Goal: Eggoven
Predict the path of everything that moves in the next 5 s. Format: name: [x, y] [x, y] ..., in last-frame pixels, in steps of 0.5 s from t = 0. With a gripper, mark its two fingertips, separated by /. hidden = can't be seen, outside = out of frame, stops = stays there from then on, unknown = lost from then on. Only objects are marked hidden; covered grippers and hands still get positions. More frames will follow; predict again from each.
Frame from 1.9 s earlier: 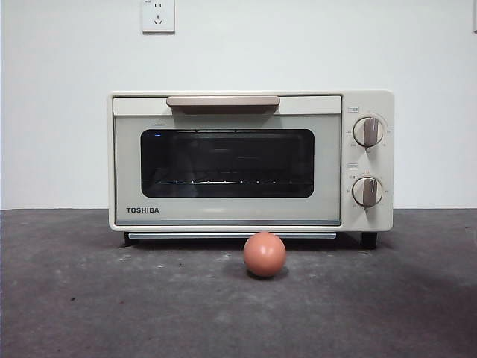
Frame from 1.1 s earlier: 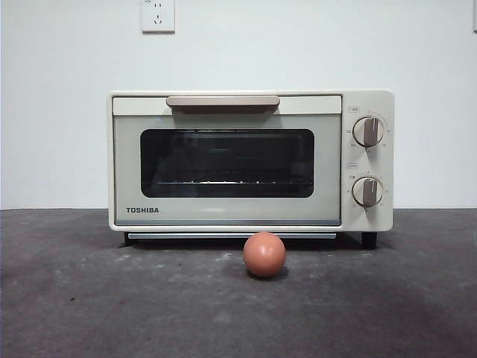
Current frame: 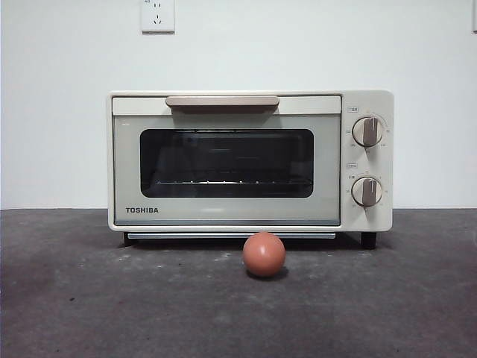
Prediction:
brown egg: [265, 254] [265, 254] [265, 254] [264, 254] [262, 245] [306, 115] [403, 0] hidden hidden hidden hidden
oven door with glass window: [227, 160] [227, 160] [227, 160] [227, 160] [227, 160] [227, 160] [227, 160] [227, 160] [227, 160] [226, 160] [221, 190]
left gripper: outside outside outside outside outside [65, 27]/[69, 20] [167, 54]/[171, 48] [199, 84]/[202, 79] [214, 99]/[218, 95] [250, 105]/[255, 100] [264, 152]/[269, 147]
right gripper: outside [270, 107]/[324, 138] [229, 220]/[286, 230] [233, 261]/[289, 267] [238, 256]/[283, 259] [280, 123]/[329, 128] [375, 5]/[426, 18] outside outside outside outside

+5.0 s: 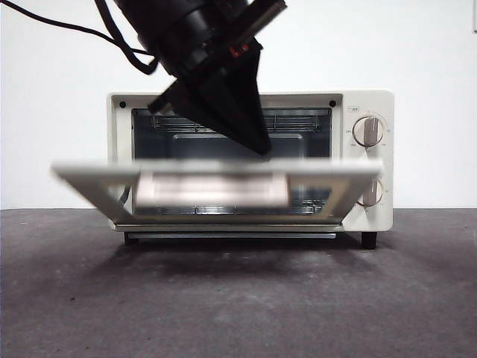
brown egg: hidden [325, 39] [262, 130] [266, 164] [269, 175] [269, 175] [269, 175] [269, 175] [269, 175] [273, 170] [270, 168]
oven door with glass window: [221, 191] [218, 246] [218, 246] [218, 246] [218, 246] [218, 246] [218, 246] [218, 246] [218, 246] [224, 232] [228, 179]
left gripper: [265, 154]/[270, 149] outside outside outside outside outside [34, 83]/[38, 77] [49, 175]/[54, 169] [74, 267]/[78, 260] [92, 253]/[97, 246] [124, 171]/[127, 164]
right gripper: outside [298, 47]/[344, 58] [240, 137]/[280, 143] [246, 172]/[283, 174] [246, 187]/[284, 189] [246, 180]/[288, 184] [255, 74]/[305, 90] outside outside outside outside

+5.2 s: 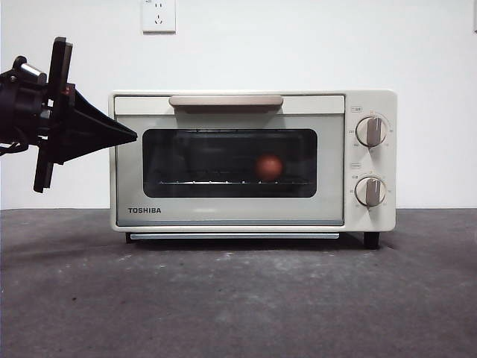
left gripper: [136, 140]/[137, 134] [126, 103]/[128, 97] [81, 57]/[83, 50] outside outside outside outside outside outside outside outside

